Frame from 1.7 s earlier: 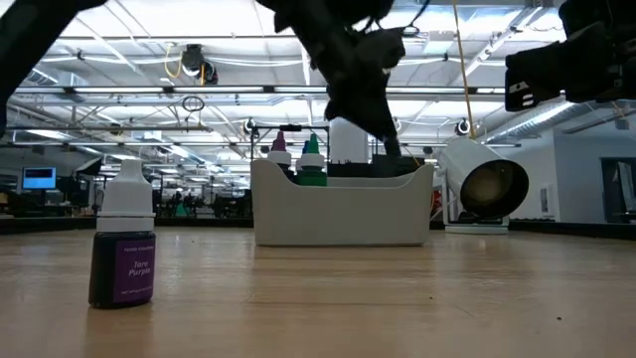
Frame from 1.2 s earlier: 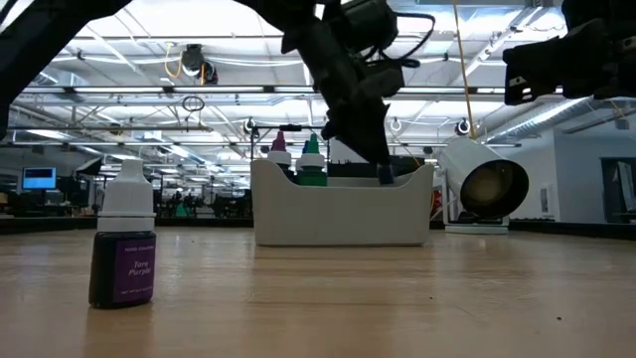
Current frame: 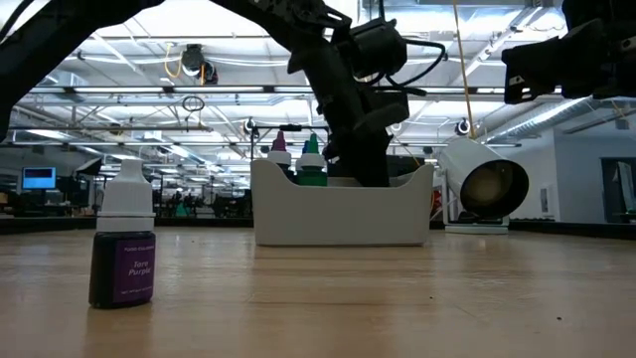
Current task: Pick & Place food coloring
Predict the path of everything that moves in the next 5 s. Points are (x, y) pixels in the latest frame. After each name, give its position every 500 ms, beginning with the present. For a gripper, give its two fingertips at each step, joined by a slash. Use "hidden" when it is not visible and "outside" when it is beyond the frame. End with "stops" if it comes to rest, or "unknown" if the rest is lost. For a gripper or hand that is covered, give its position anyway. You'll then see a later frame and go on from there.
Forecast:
purple food coloring bottle: (123, 237) (123, 237) (123, 237) (123, 237) (123, 237) (123, 237) (123, 237) (123, 237) (123, 237) (117, 230) (109, 222)
robot's left gripper: (379, 195)/(384, 195) (378, 194)/(385, 193) outside (190, 21)/(190, 21) (147, 63)/(147, 62) (155, 116)/(155, 116) (154, 118)/(153, 117) stops
robot's right gripper: (503, 52)/(503, 52) (503, 52)/(503, 53) (504, 58)/(504, 58) (506, 76)/(506, 77) (503, 75)/(503, 76) (474, 64)/(474, 64) (333, 16)/(333, 17) (147, 23)/(149, 53) (163, 150)/(162, 155) (150, 217)/(153, 210) (159, 234)/(159, 226)

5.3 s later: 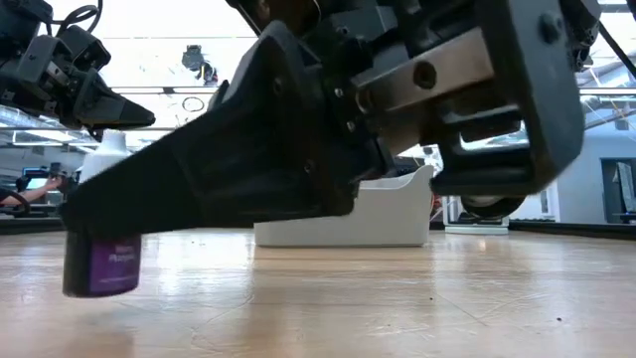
purple food coloring bottle: (104, 218) (248, 114) (363, 52) (366, 131) hidden hidden hidden hidden hidden hidden hidden
robot's left gripper: (155, 122)/(153, 120) (154, 122)/(152, 119) (154, 122)/(152, 119) (154, 122)/(152, 119) (154, 122)/(152, 119) (154, 122)/(152, 119) (154, 122)/(152, 119) (154, 125)/(152, 122) (159, 101)/(158, 100) (162, 95)/(162, 95) (164, 98)/(164, 98)
robot's right gripper: (151, 215)/(150, 214) (276, 3)/(275, 7) (364, 51)/(363, 53) (359, 129)/(358, 130) (347, 160)/(347, 161) (344, 172)/(344, 172) (344, 172)/(344, 171) (361, 89)/(358, 91) (421, 71)/(421, 71) (460, 72)/(460, 72) (473, 74)/(473, 74)

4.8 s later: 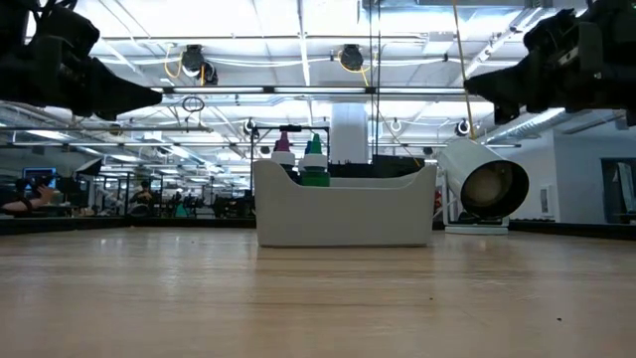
robot's left gripper: (163, 97)/(163, 97) (154, 77)/(154, 77) (151, 106)/(151, 106) (146, 102)/(146, 102) (142, 99)/(141, 99) stops
robot's right gripper: (468, 89)/(468, 89) (485, 65)/(485, 65) (494, 87)/(494, 87) (500, 94)/(500, 94) (495, 114)/(495, 114) (493, 112)/(493, 112) (491, 106)/(491, 106) (485, 110)/(485, 110) (485, 119)/(485, 119) stops

